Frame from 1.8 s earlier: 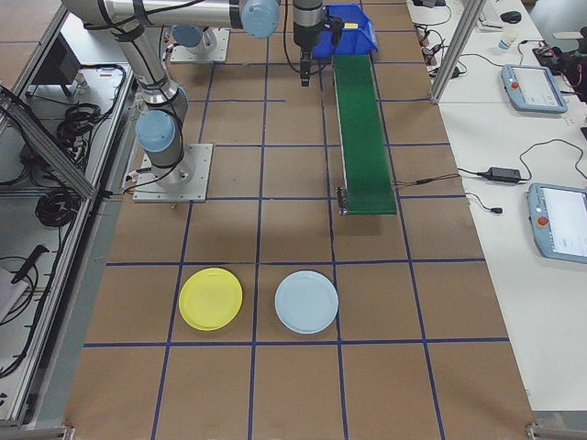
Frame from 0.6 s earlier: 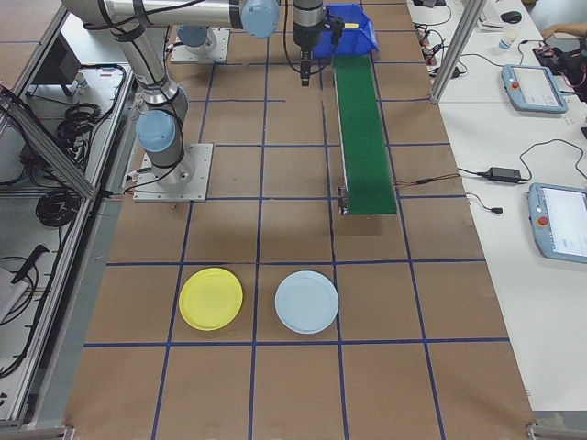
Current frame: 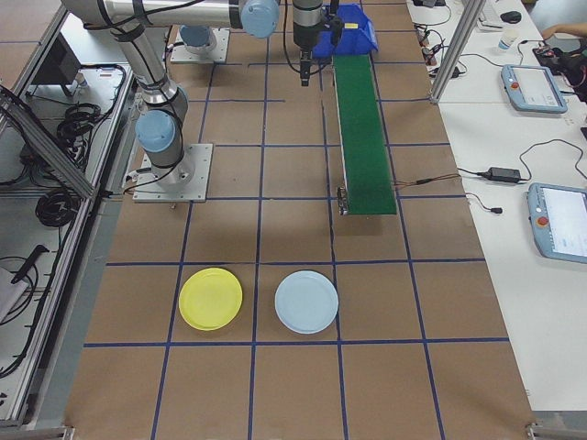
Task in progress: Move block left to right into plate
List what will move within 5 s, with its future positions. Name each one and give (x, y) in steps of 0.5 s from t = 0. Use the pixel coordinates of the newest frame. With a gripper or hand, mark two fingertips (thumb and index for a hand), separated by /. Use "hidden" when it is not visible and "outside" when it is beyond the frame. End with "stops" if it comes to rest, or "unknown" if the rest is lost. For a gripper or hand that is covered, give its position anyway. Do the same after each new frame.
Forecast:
purple cube: hidden hidden hidden hidden hidden hidden (343, 41) (343, 58) (344, 69) (345, 74) (346, 79)
left gripper: (305, 86)/(305, 81) (305, 86)/(305, 81) (305, 86)/(305, 81) (305, 86)/(305, 81) (305, 86)/(305, 81) (305, 86)/(305, 81) (305, 86)/(305, 81) (305, 86)/(305, 81) (307, 88)/(307, 83) (310, 93)/(311, 87) (314, 97)/(315, 92)
right gripper: (333, 16)/(333, 10) (339, 15)/(338, 9) (344, 14)/(342, 9) (332, 20)/(332, 14) (334, 26)/(334, 19) (336, 32)/(336, 24) (339, 39)/(338, 31) (341, 47)/(340, 39) (345, 45)/(344, 38) (351, 35)/(350, 28) (357, 24)/(356, 18)

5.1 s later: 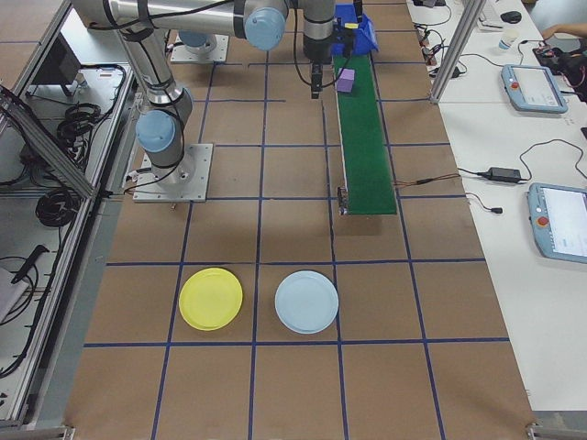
purple cube: (346, 80) (347, 85) (347, 89) (348, 95) (348, 102) (349, 108) (349, 112) hidden hidden (352, 137) (352, 142)
yellow cube: (351, 30) (351, 30) (351, 30) (353, 25) (358, 16) (360, 11) (358, 21) (357, 51) (357, 63) (357, 70) (358, 75)
left gripper: (315, 98)/(316, 93) (334, 136)/(334, 129) (354, 175)/(353, 166) (363, 190)/(362, 181) (362, 185)/(361, 175) (364, 181)/(362, 172) (369, 180)/(368, 171) (368, 174)/(366, 164) (367, 165)/(365, 155) (365, 155)/(363, 144) (360, 155)/(359, 143)
right gripper: (359, 22)/(358, 16) (356, 25)/(355, 19) (353, 29)/(352, 22) (353, 26)/(352, 19) (356, 16)/(355, 10) (357, 12)/(356, 5) (354, 22)/(353, 15) (353, 52)/(352, 43) (342, 36)/(342, 29) (329, 11)/(329, 6) outside

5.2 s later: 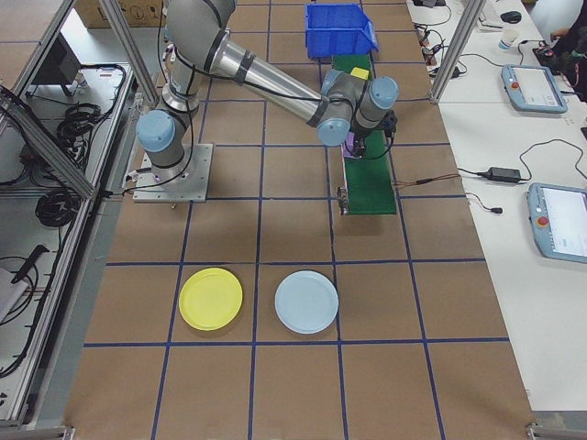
purple cube: (352, 145) (351, 166) (350, 188) (342, 220) (315, 280) (305, 297) stops
yellow cube: (359, 78) (359, 84) (360, 91) (361, 97) (361, 103) (362, 109) (363, 115) (364, 122) (364, 129) (365, 136) (366, 141)
left gripper: (358, 155)/(357, 143) (358, 177)/(356, 165) (358, 199)/(356, 186) (350, 231)/(349, 219) (321, 292)/(320, 279) (307, 311)/(306, 296) (314, 308)/(311, 292) (331, 268)/(329, 253) (348, 225)/(347, 212) (366, 182)/(366, 171) (371, 172)/(371, 161)
human hand: (555, 38)/(551, 38) (550, 37)/(544, 34) (545, 35)/(537, 30) (541, 34)/(532, 26) (541, 33)/(532, 26) (541, 34)/(533, 28) (543, 35)/(535, 28) (542, 33)/(534, 28) (541, 31)/(533, 27) stops

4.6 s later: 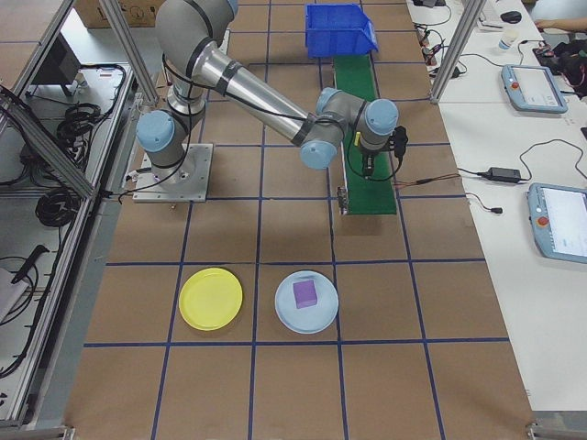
yellow cube: (365, 137) (367, 142) (368, 148) (369, 152) (369, 156) (369, 161) (352, 198) (334, 235) (276, 272) (220, 292) (215, 291)
left gripper: (368, 177)/(368, 166) (371, 172)/(371, 160) (374, 167)/(374, 154) (375, 165)/(375, 152) (372, 167)/(372, 155) (368, 171)/(369, 158) (351, 209)/(352, 196) (334, 248)/(334, 234) (273, 288)/(276, 273) (216, 311)/(221, 295) (211, 313)/(217, 296)

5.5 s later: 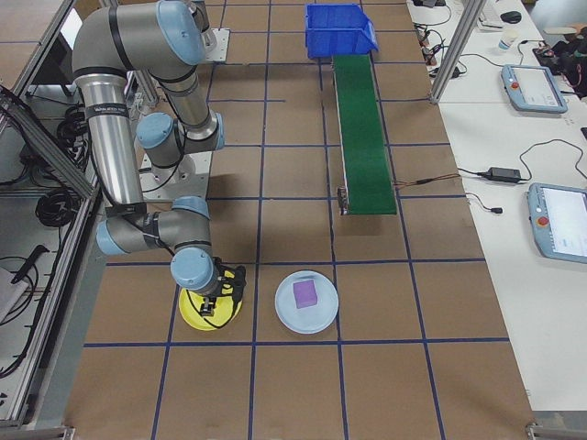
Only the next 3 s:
left gripper: (206, 314)/(212, 296) (260, 265)/(263, 251) (300, 207)/(303, 198) (310, 143)/(314, 136) (307, 106)/(309, 100) (305, 71)/(305, 65) (308, 70)/(308, 64)

